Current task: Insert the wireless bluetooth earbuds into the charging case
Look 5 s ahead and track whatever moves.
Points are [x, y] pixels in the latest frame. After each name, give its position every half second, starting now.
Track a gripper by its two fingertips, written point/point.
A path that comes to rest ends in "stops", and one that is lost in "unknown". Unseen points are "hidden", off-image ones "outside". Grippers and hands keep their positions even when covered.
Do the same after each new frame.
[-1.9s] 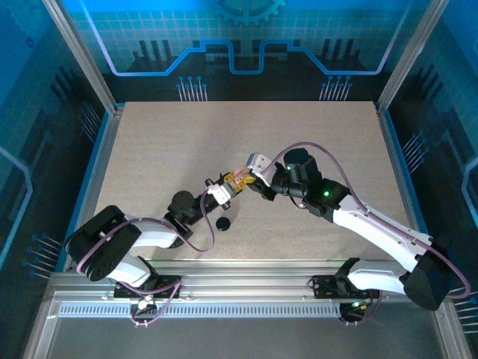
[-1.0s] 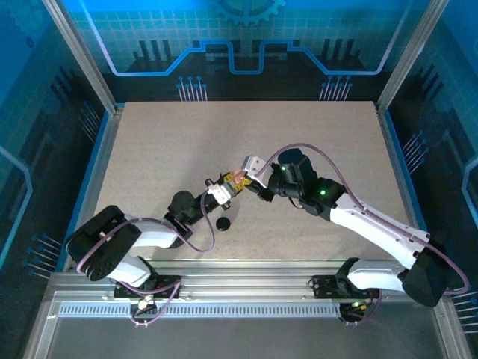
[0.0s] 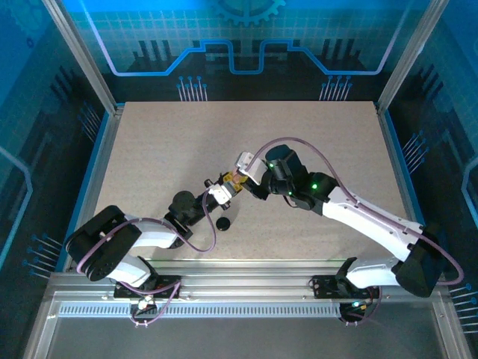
pink charging case: [238, 175] [238, 174] [233, 172] [219, 167] [193, 165] [179, 174] [176, 176] [176, 177] [177, 177] [191, 180] [213, 179]
pink earbud: [236, 176] [244, 204] [247, 226] [241, 239] [240, 242] [240, 242] hidden hidden hidden hidden [226, 179]
robot's left gripper: [239, 175]/[242, 179] [239, 175]/[242, 180] [238, 174]/[241, 178] [221, 169]/[225, 172] [195, 166]/[200, 168] [178, 178]/[183, 179] [178, 179]/[182, 181] [177, 179]/[182, 181] [177, 180]/[182, 181] [191, 183]/[195, 185] [214, 181]/[217, 184]
robot's right gripper: [242, 179]/[244, 175] [241, 179]/[244, 174] [245, 177]/[249, 174] [250, 186]/[257, 182] [251, 223]/[253, 213] [244, 244]/[242, 233] [238, 244]/[236, 235] [238, 244]/[237, 236] [239, 241]/[238, 238] [232, 214]/[232, 211] [230, 179]/[231, 176]

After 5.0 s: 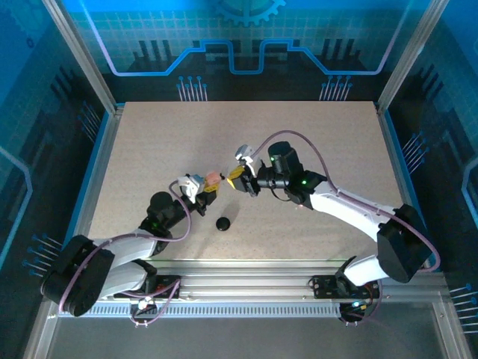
pink earbud: [226, 179] [220, 170] [218, 170] [215, 170] [217, 171] [217, 171] [217, 172] [217, 172] [216, 172] [216, 172] hidden
robot's right gripper: [230, 178]/[231, 175] [223, 168]/[224, 165] [218, 169]/[219, 167] [218, 171]/[219, 169] [219, 173]/[222, 169] [221, 177]/[227, 168] [228, 170]/[235, 165] [221, 177]/[226, 175] [218, 176]/[222, 175] [216, 175]/[219, 174] [213, 173]/[218, 172]

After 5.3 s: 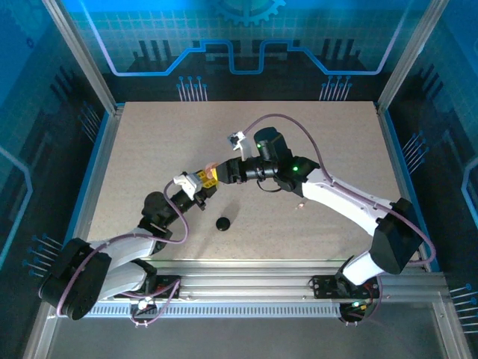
pink charging case: [211, 171] [211, 171] [212, 171] [214, 173] [214, 174] [214, 174] [214, 175] [214, 175] [214, 176] [215, 176] [220, 175]
pink earbud: [300, 206] [300, 206] [300, 206] [300, 206] [300, 206] [300, 206] [300, 206] [300, 206] [300, 206] [298, 205] [290, 196]
robot's right gripper: [214, 173]/[220, 171] [212, 173]/[217, 171] [211, 173]/[216, 171] [262, 170]/[269, 170] [297, 189]/[307, 195] [307, 195]/[314, 202] [301, 202]/[307, 209] [300, 204]/[304, 209] stops

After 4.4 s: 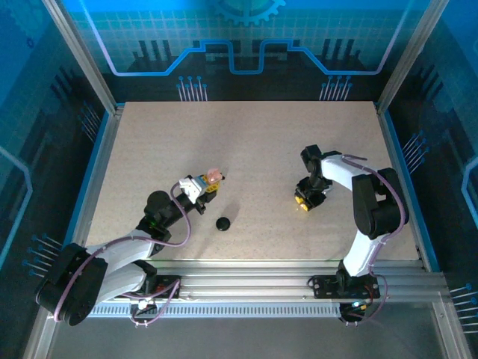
pink charging case: [214, 176] [219, 175] [224, 175] [232, 174] [236, 171] [236, 169] [234, 166] [234, 164] [233, 162] [236, 166] [239, 169]
pink earbud: [216, 177] [221, 176] [226, 176] [234, 175] [238, 172] [238, 169] [237, 167] [236, 165] [235, 164] [238, 167] [241, 170]
pink earbud: [300, 206] [291, 198] [283, 189] [270, 174] [255, 161] [243, 160] [241, 160] [239, 161] [238, 162] [238, 166] [238, 170]
robot's left gripper: [214, 178]/[218, 182] [214, 179]/[217, 182] [219, 180]/[222, 183] [234, 176]/[236, 179] [238, 174]/[240, 177] [238, 171]/[241, 174] [237, 169]/[239, 172] [237, 166]/[240, 170] [236, 165]/[239, 168] [236, 165]/[239, 168] [239, 167]/[241, 171]
robot's right gripper: [301, 203]/[305, 207] [302, 203]/[304, 206] [296, 193]/[298, 195] [271, 168]/[274, 170] [258, 152]/[261, 153] [244, 155]/[247, 155] [244, 156]/[247, 156] [240, 158]/[243, 159] [240, 158]/[243, 158] [238, 162]/[245, 161] [247, 155]/[257, 152]

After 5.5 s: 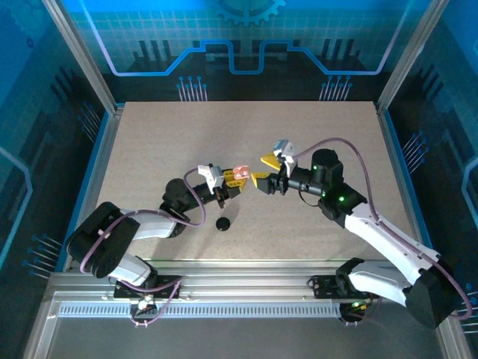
pink charging case: [241, 173] [242, 174] [243, 176] [243, 177] [243, 178] [243, 179] [243, 179] [248, 175] [262, 163] [280, 161] [289, 164]
robot's left gripper: [243, 175]/[245, 179] [245, 179]/[247, 183] [245, 179]/[247, 184] [246, 180]/[247, 184] [246, 180]/[247, 184] [246, 180]/[247, 184] [246, 180]/[247, 185] [245, 176]/[248, 187] [236, 168]/[246, 181] [227, 164]/[240, 174] [225, 163]/[238, 173]
robot's right gripper: [253, 174]/[262, 159] [254, 189]/[257, 172] [248, 185]/[249, 170] [251, 187]/[251, 172] [254, 187]/[255, 173] [250, 182]/[249, 171] [247, 183]/[247, 175] [248, 180]/[248, 176] [264, 162]/[265, 160] [283, 159]/[284, 158] [293, 164]/[295, 163]

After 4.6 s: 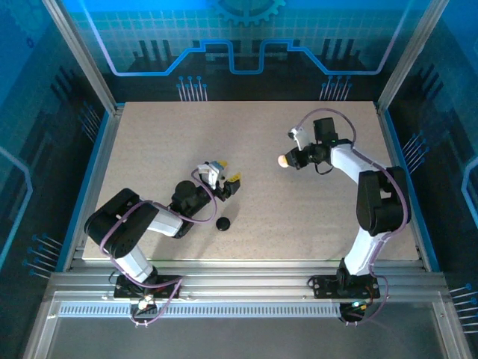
pink charging case: [284, 161] [290, 165] [297, 170] [300, 172] [302, 174] [303, 174] hidden hidden hidden hidden hidden
robot's left gripper: [226, 164]/[239, 173] [225, 163]/[238, 172] [224, 163]/[237, 172] [221, 166]/[233, 174] [212, 170]/[224, 176] [211, 192]/[226, 193] [211, 222]/[227, 225] [216, 223]/[232, 225] [218, 224]/[229, 226] [230, 206]/[239, 212] [244, 202]/[247, 213]
robot's right gripper: [286, 159]/[287, 158] [295, 165]/[296, 165] [298, 167]/[301, 167] [301, 170]/[306, 170] [307, 166]/[313, 165] [286, 159]/[295, 154] [299, 164]/[316, 157] [296, 172]/[315, 163] [294, 173]/[314, 165] [286, 179]/[300, 174] [275, 184]/[283, 182]

